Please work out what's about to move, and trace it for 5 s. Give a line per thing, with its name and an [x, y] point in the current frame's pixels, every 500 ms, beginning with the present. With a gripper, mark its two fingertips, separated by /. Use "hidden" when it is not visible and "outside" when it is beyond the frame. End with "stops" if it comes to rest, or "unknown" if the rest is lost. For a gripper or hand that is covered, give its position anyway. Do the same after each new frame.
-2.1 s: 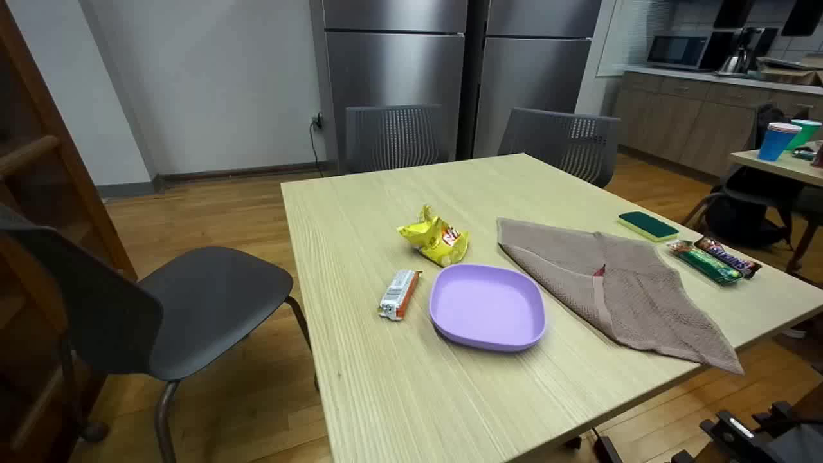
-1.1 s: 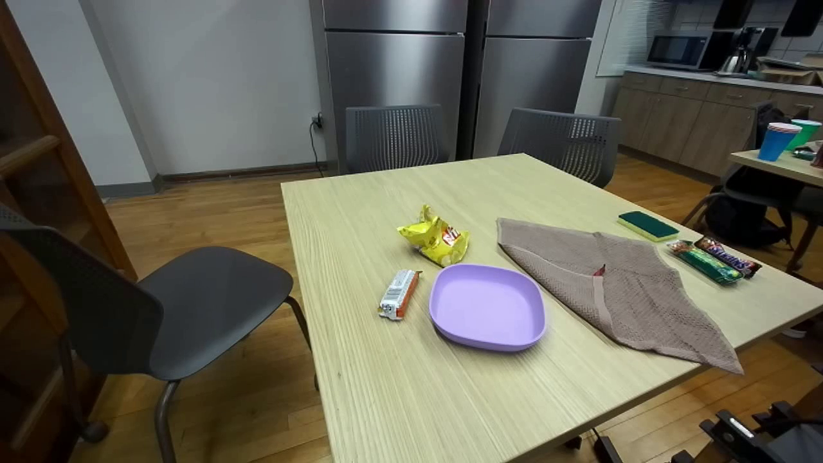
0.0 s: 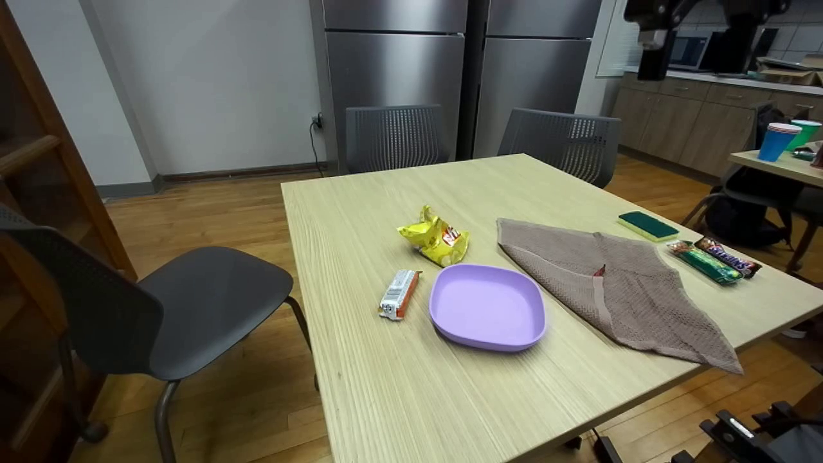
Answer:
gripper: [720, 71]/[655, 78] [657, 104]/[585, 116] [610, 126]/[534, 140] [556, 147]/[481, 155] [506, 174]/[435, 176] [475, 206]/[411, 207] [460, 221]/[399, 223] [460, 220]/[399, 222] [460, 221]/[401, 222] [448, 233]/[393, 232] [431, 248]/[379, 246]

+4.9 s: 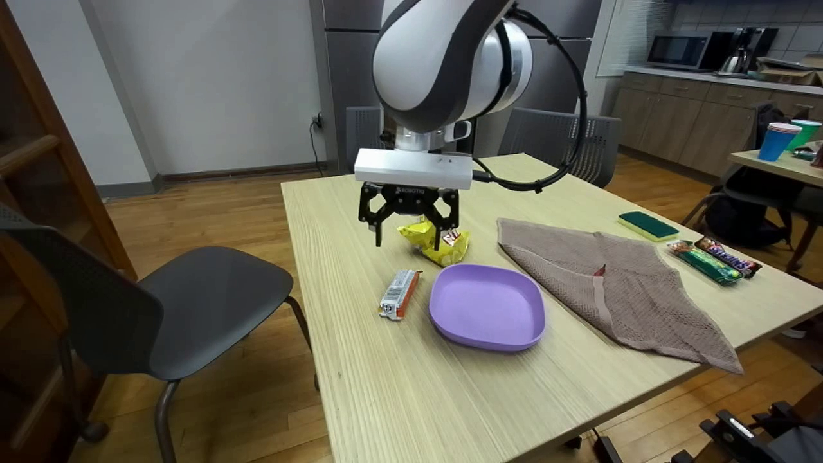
white and orange snack bar: [400, 295] [400, 295] [400, 295] [397, 295] [390, 294] [384, 287] [380, 278] [394, 275] [424, 283] [447, 290] [453, 295]
gripper: [434, 246]/[381, 244] [419, 265]/[368, 262] [416, 281]/[366, 276] [415, 287]/[367, 283] [403, 290]/[378, 288] [398, 286]/[377, 285] [394, 275]/[373, 273] [405, 270]/[384, 269] [438, 278]/[415, 278] [471, 291]/[447, 292] [480, 297]/[456, 298]

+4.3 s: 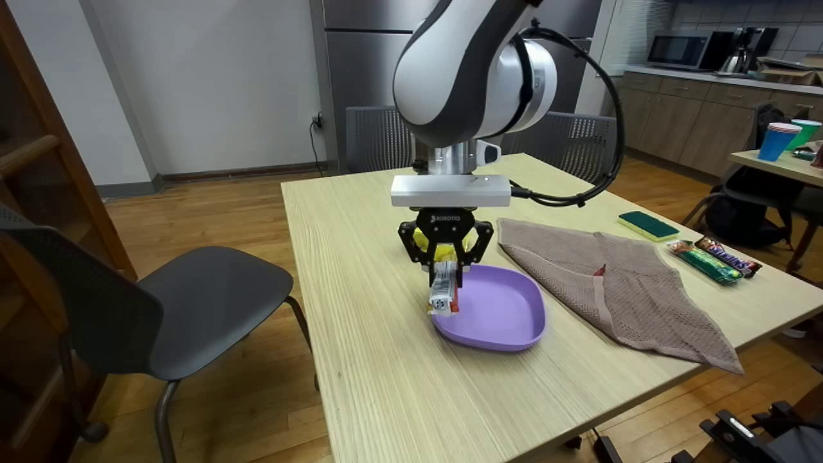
white and orange snack bar: [444, 288] [450, 293] [456, 298] [461, 302] [459, 303] stops
gripper: [458, 284]/[434, 285] [478, 297]/[454, 298] [478, 298]/[455, 298] [475, 298]/[451, 298] [469, 298]/[447, 298] [466, 295]/[441, 294] [480, 285]/[430, 284] [492, 266]/[441, 264] [518, 256]/[466, 254] [556, 248]/[503, 246] [598, 245]/[543, 243]

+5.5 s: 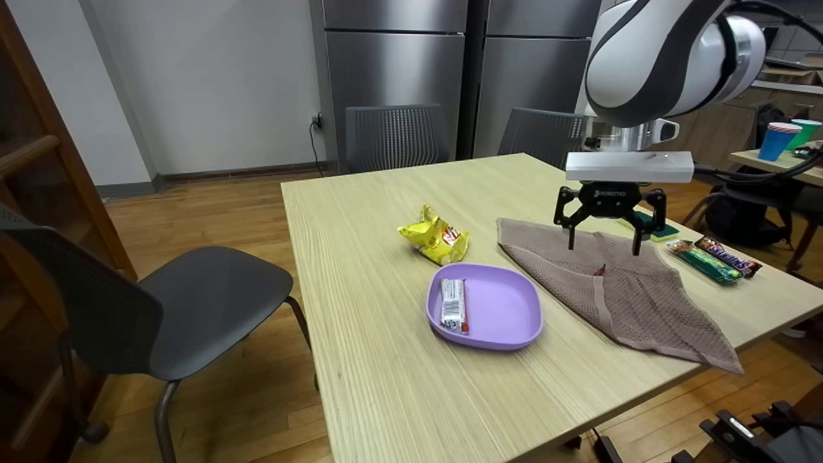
gripper: [632, 252]/[573, 248] [640, 254]/[580, 250] [640, 255]/[581, 251] [646, 241]/[589, 238] [663, 235]/[608, 234] [674, 233]/[623, 233] [690, 233]/[642, 234] [700, 239]/[654, 239] [706, 249]/[660, 249] [716, 251]/[669, 251] [723, 255]/[676, 254]

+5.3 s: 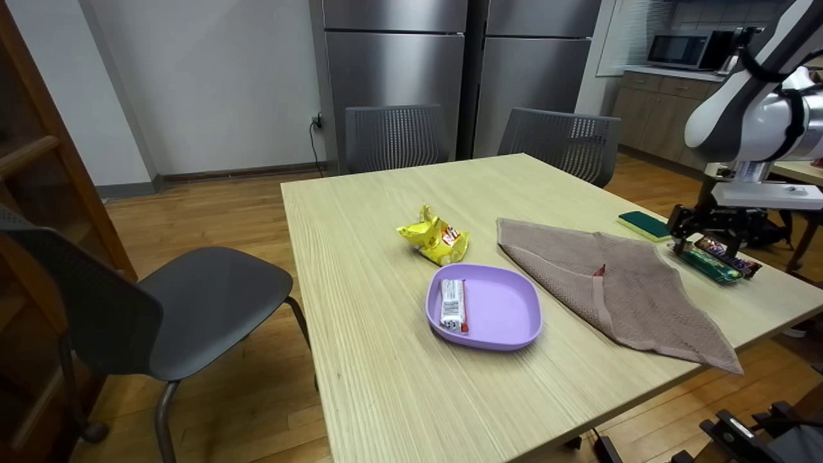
green granola bar: [705, 262] [705, 262] [705, 262] [702, 262] [690, 255] [670, 238] [646, 234] [617, 241] [587, 250] [557, 260] [536, 267]
gripper: [728, 256]/[681, 255] [728, 257]/[681, 255] [728, 259]/[680, 258] [713, 263]/[685, 263] [697, 255]/[678, 255] [677, 239]/[659, 238] [653, 235]/[635, 235] [622, 238]/[604, 238] [592, 248]/[572, 248] [561, 258]/[541, 258] [538, 264]/[518, 265]

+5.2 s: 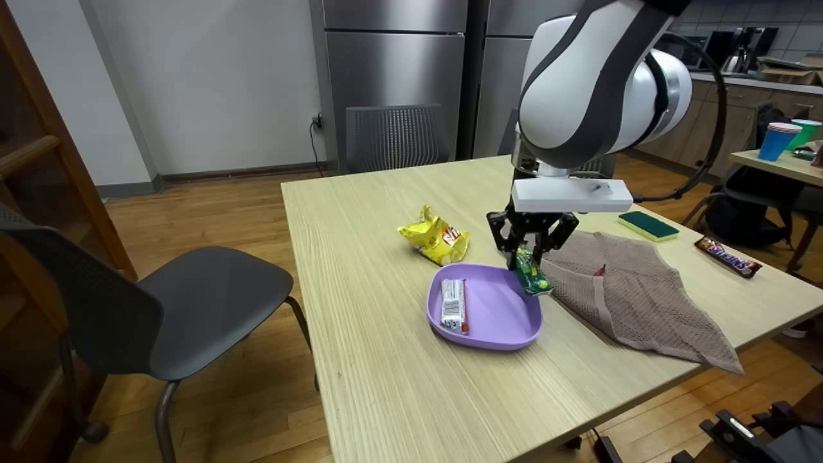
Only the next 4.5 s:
green granola bar: [527, 270] [515, 277] [503, 284] [491, 291] [486, 297] [489, 305] stops
gripper: [532, 266]/[512, 268] [520, 272]/[499, 273] [505, 281]/[483, 282] [497, 289]/[475, 289] [493, 296]/[472, 295] [502, 292]/[459, 291] [514, 278]/[463, 275] [539, 257]/[490, 251] [577, 242]/[528, 236] [625, 231]/[577, 226]

